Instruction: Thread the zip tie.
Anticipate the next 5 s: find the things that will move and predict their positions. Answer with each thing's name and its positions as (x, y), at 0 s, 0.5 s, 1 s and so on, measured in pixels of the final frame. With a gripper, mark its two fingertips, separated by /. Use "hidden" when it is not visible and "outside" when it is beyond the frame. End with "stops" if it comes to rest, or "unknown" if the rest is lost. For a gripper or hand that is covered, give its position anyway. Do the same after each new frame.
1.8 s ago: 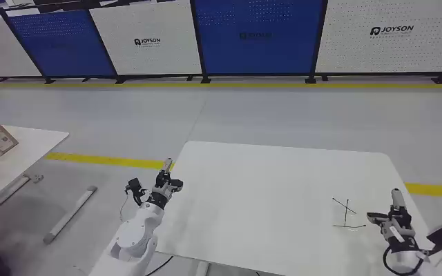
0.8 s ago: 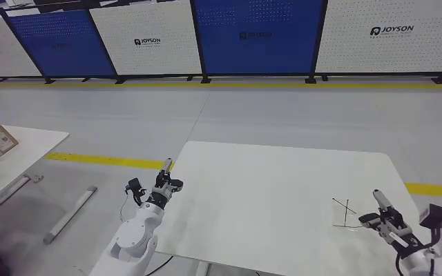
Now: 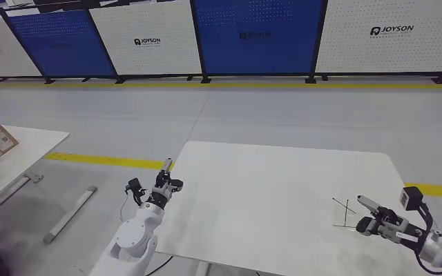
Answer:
robot's right gripper: (359, 197)/(357, 225) (350, 204)/(356, 225) (351, 204)/(355, 225) (364, 209)/(372, 234) (365, 208)/(375, 231) (353, 209)/(376, 234) (353, 208)/(376, 232) (352, 210)/(377, 233) (356, 216)/(380, 238) (358, 219)/(376, 235) (357, 222)/(371, 233)

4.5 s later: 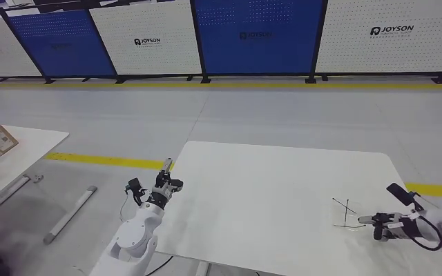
black zip tie: (349, 226) (349, 226) (349, 226) (350, 225) (354, 217) (358, 209) (359, 201) (338, 197) (326, 196) (307, 187) (300, 190)
robot's right gripper: (358, 219)/(376, 235) (357, 222)/(371, 233) (358, 223)/(369, 231) (360, 224)/(366, 229) (364, 225)/(365, 225) (376, 208)/(376, 208) (376, 208)/(376, 208) (352, 199)/(352, 200) (341, 199)/(342, 199) (321, 189)/(321, 189) (314, 191)/(314, 191)

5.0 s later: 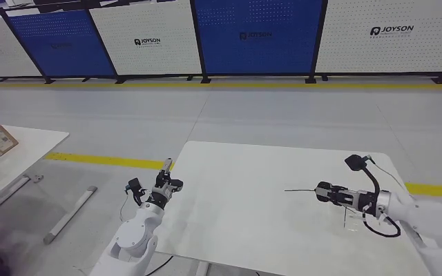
black zip tie: (300, 190) (294, 186) (292, 185) (289, 181) (289, 177) (286, 179) (280, 184) (279, 183) (275, 185) (271, 189) (270, 192)
robot's right gripper: (314, 191)/(314, 191) (309, 187)/(309, 187) (306, 186)/(306, 185) (305, 182)/(306, 181) (303, 176)/(304, 176) (298, 176)/(298, 176) (293, 184)/(293, 183) (293, 183)/(294, 183) (287, 187)/(287, 187) (284, 190)/(285, 189) (284, 190)/(284, 189)

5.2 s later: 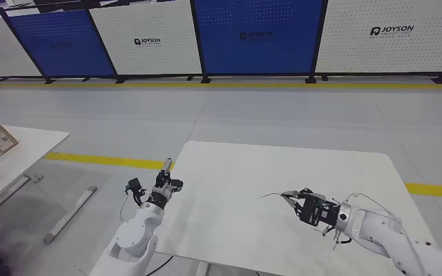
black zip tie: (269, 195) (272, 195) (274, 195) (275, 195) (274, 196) (269, 195) (260, 195) (256, 194) (247, 193) stops
robot's left gripper: (177, 180)/(169, 157) (177, 180)/(169, 157) (177, 180)/(169, 157) (178, 180)/(170, 157) (205, 205)/(201, 174) (210, 206)/(203, 174) (228, 211)/(222, 176) (236, 219)/(228, 182) (243, 214)/(233, 176) (247, 209)/(234, 171) (248, 211)/(236, 173)
robot's right gripper: (281, 194)/(281, 193) (281, 193)/(281, 193) (286, 195)/(286, 194) (286, 195)/(286, 194) (286, 195)/(286, 194) (280, 194)/(280, 193) (269, 193)/(269, 193) (265, 191)/(265, 190) (257, 191)/(257, 190) stops

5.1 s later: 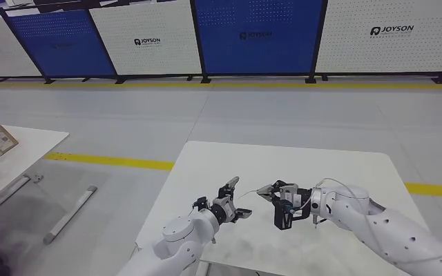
black zip tie: (247, 193) (247, 193) (247, 193) (247, 194) (245, 195) (242, 193) (241, 193) (239, 194) (238, 184) stops
robot's left gripper: (248, 211)/(236, 174) (250, 200)/(244, 181) (249, 191)/(249, 191) (249, 192)/(249, 191) (246, 191)/(246, 190) (244, 189)/(244, 189) (244, 194)/(244, 194) (241, 189)/(241, 189) (239, 180)/(239, 179) stops
robot's right gripper: (257, 191)/(257, 190) (257, 191)/(257, 190) (257, 191)/(257, 190) (257, 191)/(257, 188) (270, 213)/(282, 171) (271, 213)/(284, 171) (270, 205)/(291, 174) (268, 206)/(289, 175) (268, 189)/(282, 187) (263, 193)/(276, 191) (271, 190)/(275, 202)

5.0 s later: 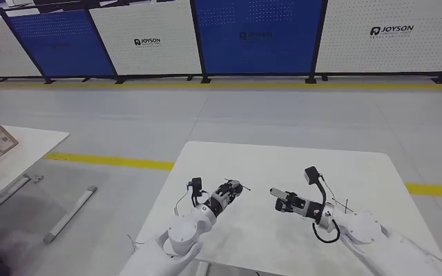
black zip tie: (238, 184) (242, 193) (245, 194) (245, 194) (246, 194) (248, 196) stops
robot's left gripper: (239, 180)/(239, 179) (243, 192)/(243, 192) (247, 190)/(247, 190) (249, 192)/(249, 192) (246, 190)/(246, 189) (249, 192)/(249, 192) (248, 190)/(248, 190) (249, 192)/(249, 192) (249, 192)/(249, 192) (246, 205)/(249, 183) (246, 210)/(250, 183)
robot's right gripper: (271, 190)/(275, 202) (271, 190)/(276, 202) (262, 196)/(267, 208) (261, 197)/(266, 209) (257, 194)/(263, 207) (256, 194)/(261, 206) (257, 195)/(262, 206) (255, 199)/(257, 204) (255, 201)/(255, 201) (256, 200)/(256, 200) (261, 206)/(261, 206)

